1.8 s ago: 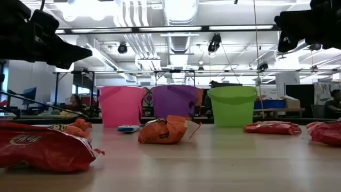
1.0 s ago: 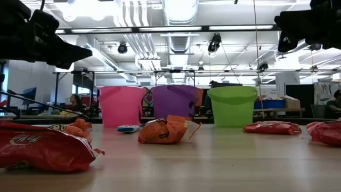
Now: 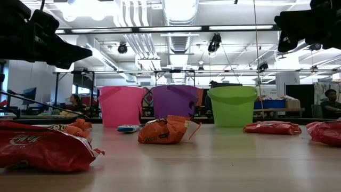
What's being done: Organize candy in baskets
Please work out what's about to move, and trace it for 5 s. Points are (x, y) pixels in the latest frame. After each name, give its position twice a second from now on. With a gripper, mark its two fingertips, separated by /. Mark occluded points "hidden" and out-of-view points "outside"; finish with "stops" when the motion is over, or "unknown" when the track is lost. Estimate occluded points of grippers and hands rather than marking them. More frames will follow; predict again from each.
robot's left gripper: (91, 54)/(91, 54) (92, 52)/(92, 52) outside (76, 41)/(76, 41) (48, 43)/(48, 43) (54, 69)/(54, 69) (60, 97)/(48, 94) (52, 115)/(37, 115) (48, 126)/(34, 127) (47, 133)/(34, 136) (43, 134)/(37, 135)
robot's right gripper: (275, 27)/(271, 29) (275, 23)/(271, 25) (252, 25)/(253, 29) (251, 49)/(253, 52) (256, 47)/(259, 49) (256, 42)/(259, 44) stops

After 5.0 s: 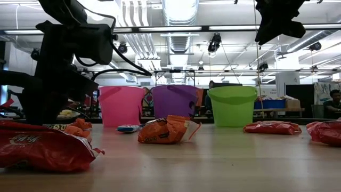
thin silver-white candy packet: hidden (66, 89) (130, 41) (147, 51) (132, 69) (126, 73) hidden hidden hidden hidden hidden
robot's left gripper: (43, 134)/(37, 135) (59, 107)/(54, 106) (134, 42)/(133, 40) (153, 53)/(154, 52) (128, 74)/(129, 73) (124, 76)/(125, 76) (121, 78)/(123, 77) (121, 76)/(124, 74) (135, 19)/(135, 12) outside (116, 3)/outside
robot's right gripper: (257, 43)/(259, 45) (257, 43)/(259, 45) (250, 39)/(253, 41) (248, 36)/(250, 39) (248, 36)/(250, 39) (248, 36)/(250, 39) (247, 36)/(250, 39) (247, 35)/(250, 38) (260, 59)/(264, 62) (274, 77)/(278, 81) (262, 104)/(271, 108)

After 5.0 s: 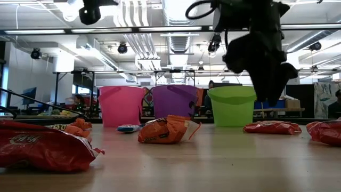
red wrapped candy bar: (269, 127) (269, 127) (268, 125) (258, 105) (203, 55) (224, 68) (232, 77) hidden hidden hidden hidden
robot's left gripper: (116, 3)/outside (114, 8)/outside (112, 14)/(113, 6) (111, 26)/(114, 19) (111, 36)/(114, 29) (113, 40)/(115, 34) (113, 41)/(116, 35) (113, 41)/(116, 35) (89, 52)/(94, 47) (63, 58)/(68, 54) (49, 93)/(58, 92)
robot's right gripper: (262, 104)/(271, 108) (267, 133)/(275, 132) (269, 133)/(273, 133) (255, 107)/(257, 108) (201, 58)/(202, 60) (225, 72)/(227, 72) (234, 81)/(236, 81) (232, 81)/(238, 82) (224, 71)/(230, 73) (216, 58)/(222, 61) (218, 53)/(223, 56)

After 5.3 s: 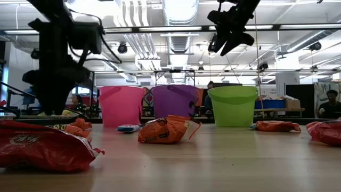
white and blue candy bar: hidden hidden hidden hidden hidden hidden hidden hidden (56, 117) (71, 87) (108, 39)
robot's left gripper: (48, 114)/(58, 115) (48, 128)/(55, 130) (51, 128)/(53, 129) (54, 109)/(56, 109) (56, 101)/(59, 100) (53, 124)/(61, 124) (51, 131)/(54, 132) (55, 119)/(57, 119) (57, 114)/(57, 114) (64, 87)/(64, 87) (113, 27)/(113, 27)
robot's right gripper: (216, 53)/(221, 56) (216, 53)/(221, 56) (216, 53)/(221, 56) (216, 53)/(221, 56) (216, 53)/(221, 56) (215, 52)/(220, 56) (215, 52)/(220, 56) (215, 52)/(220, 56) (215, 52)/(220, 56) (215, 52)/(220, 55) (197, 34)/(201, 38)

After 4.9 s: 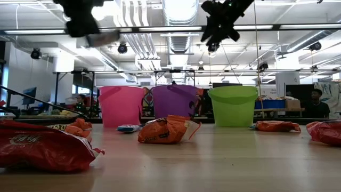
white and blue candy bar: (103, 38) (127, 46) (126, 73) (125, 82) (125, 84) hidden hidden hidden hidden hidden hidden
robot's left gripper: (101, 34)/(101, 34) (125, 44)/(125, 44) (123, 70)/(123, 70) (122, 80)/(122, 80) (122, 82)/(122, 82) (120, 83)/(122, 81) (124, 53)/(126, 50) (118, 30)/(119, 24) (118, 18)/(118, 11) (108, 23)/(108, 16) (108, 24)/(108, 17)
robot's right gripper: (201, 41)/(206, 44) (194, 17)/(197, 20) (206, 21)/(210, 21) (206, 24)/(209, 24) (206, 24)/(209, 24) (203, 17)/(206, 19) outside/(193, 4) (191, 2)/(192, 10) (201, 42)/(199, 47) (188, 85)/(188, 87) (180, 109)/(179, 108)

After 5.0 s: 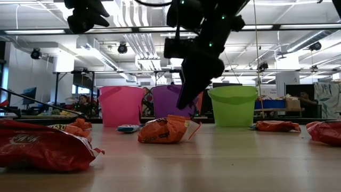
robot's left gripper: (108, 24)/(108, 17) (109, 27)/(109, 20) (110, 29)/(111, 23) (111, 30)/(112, 24) stops
robot's right gripper: (180, 109)/(179, 108) (181, 128)/(181, 125) (181, 128)/(181, 128) (182, 103)/(182, 103) (180, 115)/(180, 114) (184, 121)/(184, 119) (187, 129)/(187, 127) (189, 129)/(189, 129) (182, 103)/(182, 103) (180, 116)/(180, 115) (180, 131)/(181, 128)

